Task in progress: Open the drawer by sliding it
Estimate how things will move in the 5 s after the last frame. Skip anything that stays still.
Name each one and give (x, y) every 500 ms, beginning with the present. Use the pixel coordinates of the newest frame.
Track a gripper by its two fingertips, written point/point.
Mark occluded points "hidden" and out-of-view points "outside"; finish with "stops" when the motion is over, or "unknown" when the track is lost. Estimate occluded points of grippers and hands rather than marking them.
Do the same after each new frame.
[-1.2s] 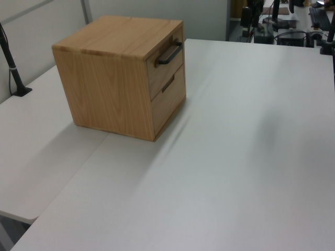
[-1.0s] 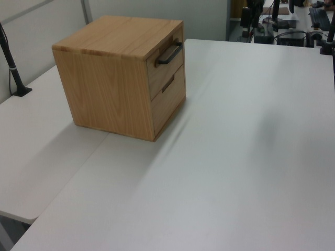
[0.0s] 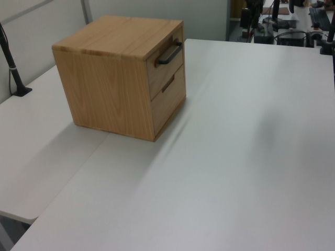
gripper: (255, 29)/(246, 38) (255, 29)/(246, 38) (255, 29)/(246, 38) (253, 32)/(245, 41) (249, 32)/(240, 42) (211, 39)/(202, 46) (195, 45)/(201, 59) (179, 43)/(190, 58) (172, 51)/(179, 61) (169, 50)/(175, 59) (170, 55)/(174, 61)

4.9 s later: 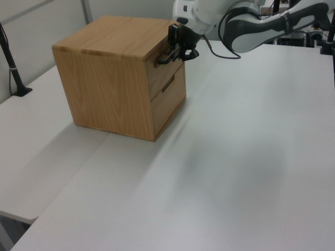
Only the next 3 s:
wooden drawer with black handle: (134, 59) (136, 60) (158, 63) (190, 67) (205, 70) stops
gripper: (169, 54)/(174, 60) (172, 56)/(175, 60) (195, 59)/(198, 63) (235, 65)/(239, 68) (251, 61)/(258, 65) (252, 54)/(274, 64) (265, 37)/(278, 47)

